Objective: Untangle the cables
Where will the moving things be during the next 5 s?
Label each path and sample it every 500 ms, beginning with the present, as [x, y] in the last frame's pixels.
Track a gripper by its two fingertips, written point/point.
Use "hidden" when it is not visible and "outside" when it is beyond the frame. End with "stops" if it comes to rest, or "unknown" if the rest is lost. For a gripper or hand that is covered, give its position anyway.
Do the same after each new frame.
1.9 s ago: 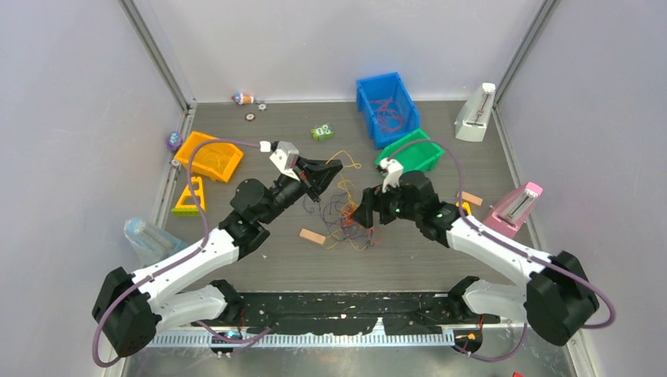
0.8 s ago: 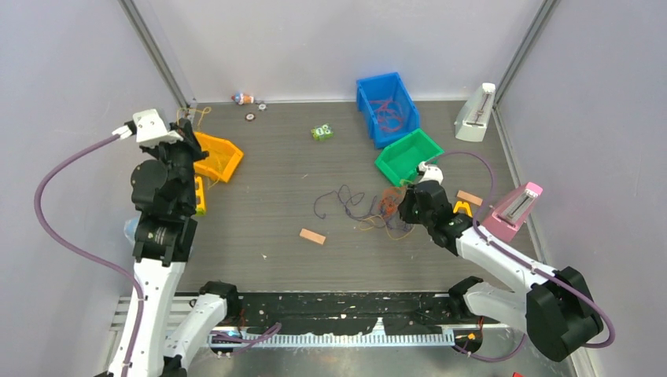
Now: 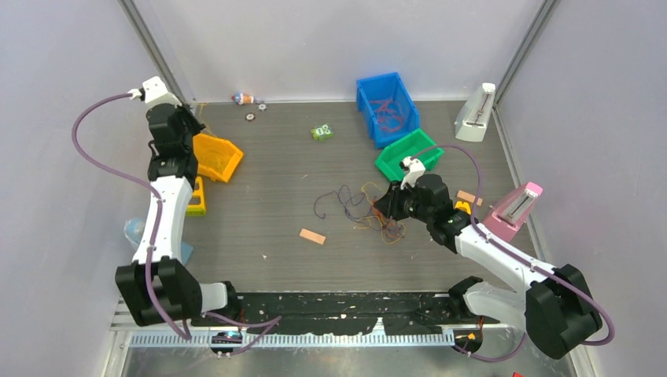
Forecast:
yellow cable: [207, 143] [212, 150] [212, 156] [212, 158] [212, 158] [212, 161] [212, 166] [213, 171] [213, 172] [213, 172] [211, 164]
robot's left gripper: [190, 112]/[191, 111] [201, 127]/[201, 126] [185, 138]/[186, 137] [188, 155]/[189, 153] [192, 156]/[205, 137] [188, 156]/[205, 133] [190, 155]/[207, 133] [183, 156]/[195, 135] [190, 178]/[198, 161] [187, 188]/[192, 175] [191, 184]/[191, 183]
robot's right gripper: [375, 204]/[380, 203] [374, 204]/[378, 203] [373, 204]/[377, 203] [370, 202]/[377, 200] [345, 195]/[366, 189] [334, 200]/[360, 190] [345, 201]/[347, 200] [339, 185]/[340, 185] [340, 197]/[341, 196] stops

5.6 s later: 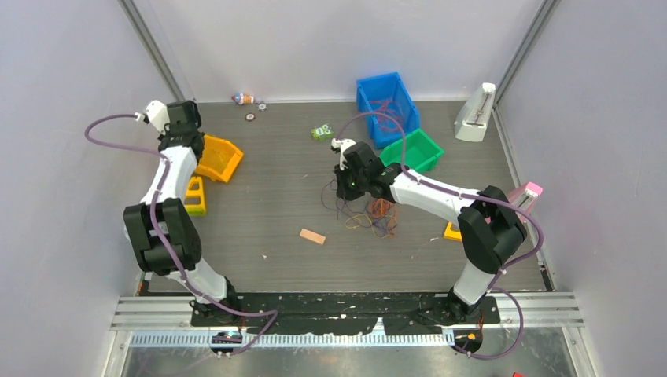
purple cable: [342, 201] [342, 200] [342, 198] [342, 197] [342, 196] [345, 204] [347, 214] [346, 218] [342, 218] [340, 218] [333, 202]
robot's left gripper: [187, 142]/[187, 142] [203, 153]/[203, 153] [208, 158]/[208, 156] [199, 159]/[207, 146] [203, 155]/[222, 137] [265, 174]/[292, 173] [300, 190]/[322, 201] [316, 202]/[335, 215] [315, 204]/[336, 212] [323, 209]/[341, 209] [323, 195]/[323, 195]
robot's right gripper: [338, 195]/[339, 194] [339, 194]/[340, 193] [340, 193]/[341, 193] [339, 193]/[340, 192] [339, 191]/[340, 191] [349, 203]/[350, 202] [340, 208]/[344, 206] [361, 206]/[382, 204] [367, 206]/[388, 205] stops

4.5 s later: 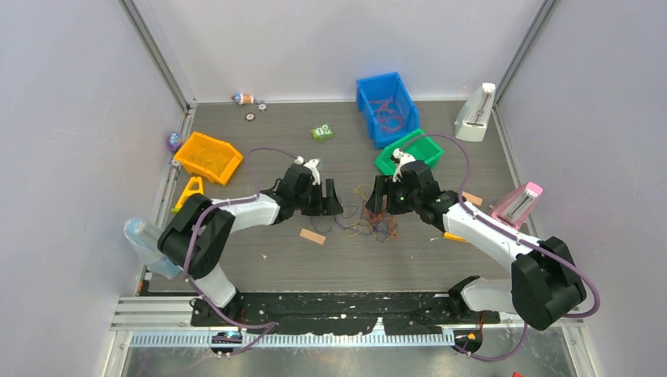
purple cable: [340, 218] [333, 202] [315, 190] [296, 174] [307, 173] [321, 177] [328, 181] [329, 185] [341, 192] stops
purple cable: [377, 226] [366, 221] [336, 217] [308, 206] [308, 209] [314, 213] [321, 218] [323, 220] [331, 225] stops
orange cable: [378, 220] [370, 214] [343, 206] [314, 196] [315, 205] [323, 209] [330, 216] [334, 218] [335, 222] stops
yellow cable: [365, 217] [360, 212] [335, 208] [300, 207] [289, 214] [293, 212] [300, 211] [307, 211] [314, 214] stops
robot's left gripper: [324, 209]/[342, 209] [322, 193]/[322, 193] [302, 176]/[303, 175] [288, 158]/[288, 158] [309, 150]/[309, 150] [320, 159]/[321, 159] [327, 165]/[327, 166] [327, 172]/[327, 172] [317, 182]/[332, 190] stops
robot's right gripper: [367, 206]/[387, 205] [367, 210]/[386, 208] [365, 219]/[386, 216] [374, 209]/[395, 206] [344, 200]/[364, 189] [326, 205]/[340, 188] [314, 195]/[324, 180] [321, 187]/[322, 186] [338, 205]/[339, 204] stops

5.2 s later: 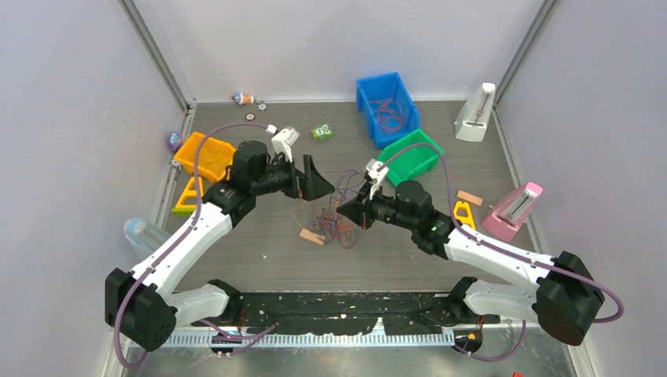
purple cable: [344, 194] [343, 199] [342, 198] [341, 189] [331, 178] [313, 175] [292, 155] [279, 156] [296, 134] [280, 98] [303, 107]
purple cable: [335, 226] [335, 228] [335, 232] [335, 230] [359, 213] [367, 187] [347, 189] [272, 228] [312, 242] [322, 244] [327, 242]
orange cable: [338, 224] [338, 224] [335, 226] [336, 222] [356, 215] [372, 190] [348, 191] [271, 205] [318, 218] [329, 221] [336, 220]
yellow cable: [316, 216] [316, 216] [315, 216] [321, 215] [330, 209] [342, 203] [331, 199] [260, 214] [305, 219] [316, 213] [328, 210]
robot's left gripper: [314, 183]/[334, 188] [328, 192]/[340, 194] [339, 189]/[347, 196] [335, 190]/[335, 190] [298, 176]/[298, 176] [249, 147]/[249, 147] [239, 137]/[239, 137] [290, 117]/[291, 118] [285, 71]/[286, 72] [243, 24]/[244, 24] [277, 45]/[277, 46]
robot's right gripper: [338, 209]/[338, 208] [336, 212]/[337, 211] [334, 211]/[334, 210] [347, 198]/[348, 197] [387, 177]/[388, 177] [403, 146]/[404, 146] [375, 143]/[396, 139] [333, 184]/[353, 166] [292, 197]/[307, 179] [337, 216]/[348, 213] [336, 181]/[360, 171]

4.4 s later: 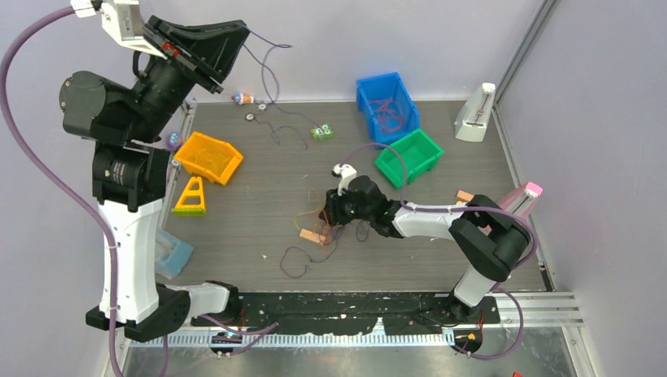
purple cable: [274, 96] [297, 105] [324, 112] [363, 119] [399, 127] [409, 132] [417, 137] [421, 130] [424, 120] [424, 114] [423, 111]
orange cable: [327, 222] [334, 220] [341, 219] stops
yellow cable: [313, 213] [325, 211] [336, 208] stops
robot's left gripper: [246, 24]/[247, 24] [268, 38]/[269, 39] [312, 57]/[312, 57] [362, 53]/[363, 53] [403, 87]/[403, 87] [412, 92]/[412, 92] [417, 70]/[418, 71] [417, 90]/[417, 90] [425, 73]/[425, 73] [433, 74]/[433, 74] [425, 66]/[426, 67]
robot's right gripper: [321, 214]/[329, 210] [337, 191]/[360, 183] [343, 153]/[367, 139] [400, 127]/[435, 127] [423, 129]/[459, 133] [431, 133]/[464, 143] [432, 135]/[464, 146] [433, 137]/[466, 148] [415, 160]/[446, 168] [409, 146]/[426, 151] [416, 139]/[419, 140]

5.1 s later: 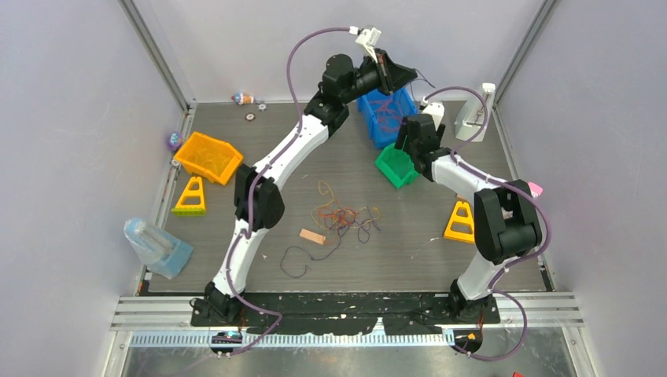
purple cable: [423, 110] [412, 131] [401, 151] [396, 143] [409, 135] [411, 143] [405, 160] stops
robot's left gripper: [417, 74]/[418, 74] [413, 99]/[413, 99] [411, 107]/[412, 107] [417, 86]/[417, 86] [420, 78]/[421, 78] [419, 111]/[420, 111] [402, 148]/[403, 148] [392, 145]/[412, 145] [329, 135]/[357, 135] [286, 183]/[316, 185] [291, 203]/[317, 210]
robot's right gripper: [404, 139]/[426, 144] [401, 159]/[430, 167] [426, 169]/[454, 180] [422, 156]/[450, 168] [403, 150]/[425, 155] [419, 143]/[442, 151] [426, 139]/[449, 149] [418, 139]/[443, 150] [394, 150]/[419, 158] [379, 194]/[404, 194] [380, 204]/[404, 201]

